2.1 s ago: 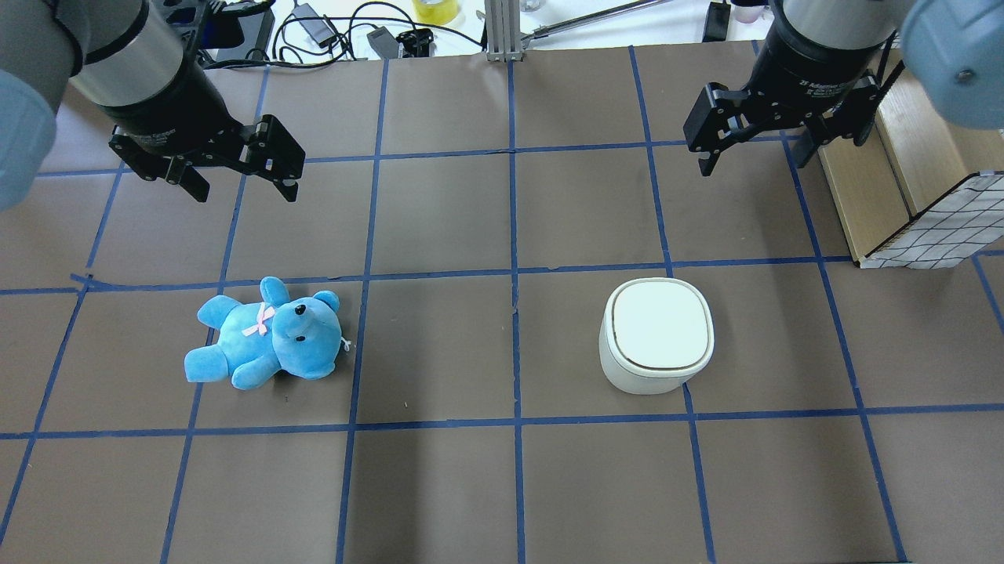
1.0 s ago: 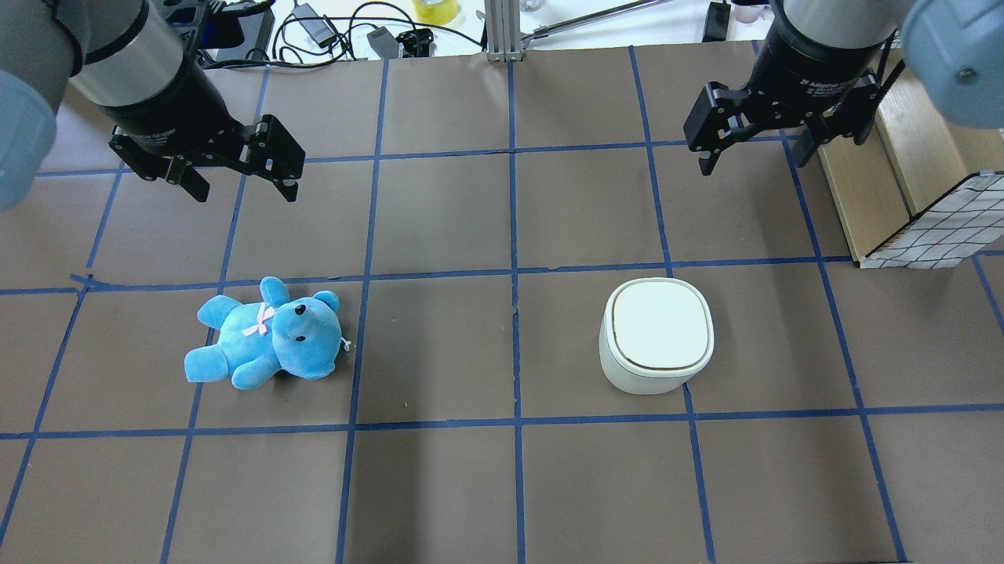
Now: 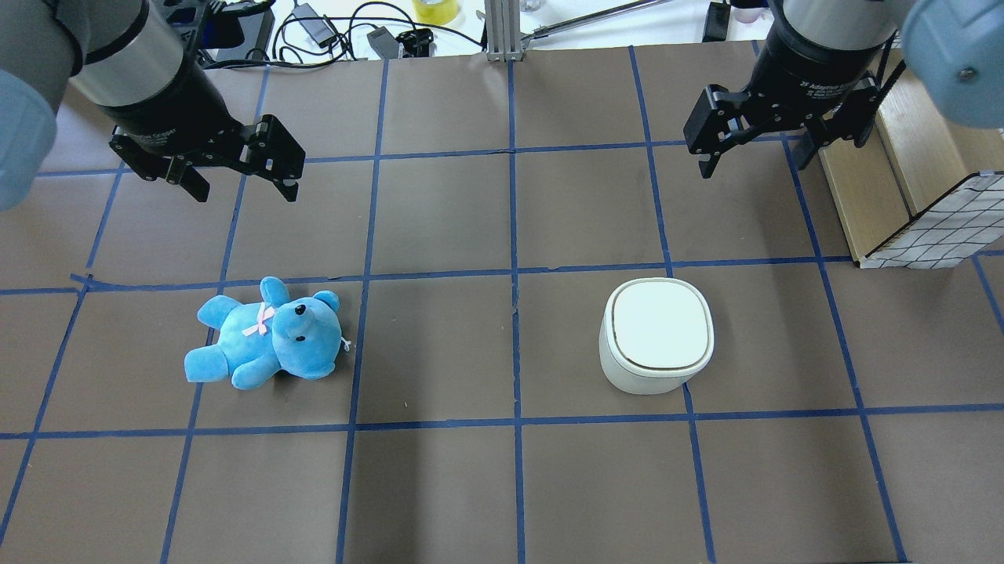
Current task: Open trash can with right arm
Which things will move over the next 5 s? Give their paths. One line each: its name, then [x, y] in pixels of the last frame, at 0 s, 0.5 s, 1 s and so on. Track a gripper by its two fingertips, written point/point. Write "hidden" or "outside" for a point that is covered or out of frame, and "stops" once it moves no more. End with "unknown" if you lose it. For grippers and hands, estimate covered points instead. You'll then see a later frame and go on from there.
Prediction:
robot's right gripper: [708, 170]/[794, 163] [707, 172]/[793, 165] [707, 173]/[793, 166] [706, 216]/[792, 211] [704, 266]/[753, 266] [692, 289]/[692, 289] [673, 315]/[673, 315] [676, 328]/[676, 328] [691, 314]/[691, 314] [685, 313]/[685, 313] [680, 323]/[680, 323]

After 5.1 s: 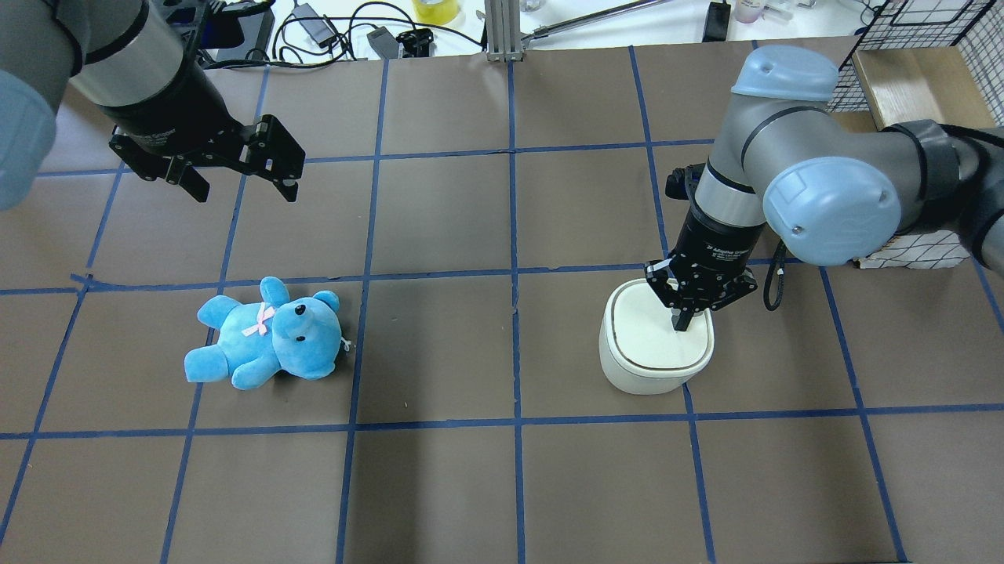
robot's right gripper: [679, 324]/[679, 324] [679, 325]/[679, 325] [682, 315]/[682, 315] [698, 290]/[698, 290] [716, 252]/[717, 252] [692, 176]/[759, 177] [700, 130]/[784, 128] [709, 129]/[793, 128] [713, 131]/[799, 127] [704, 136]/[788, 129] [705, 141]/[792, 132]

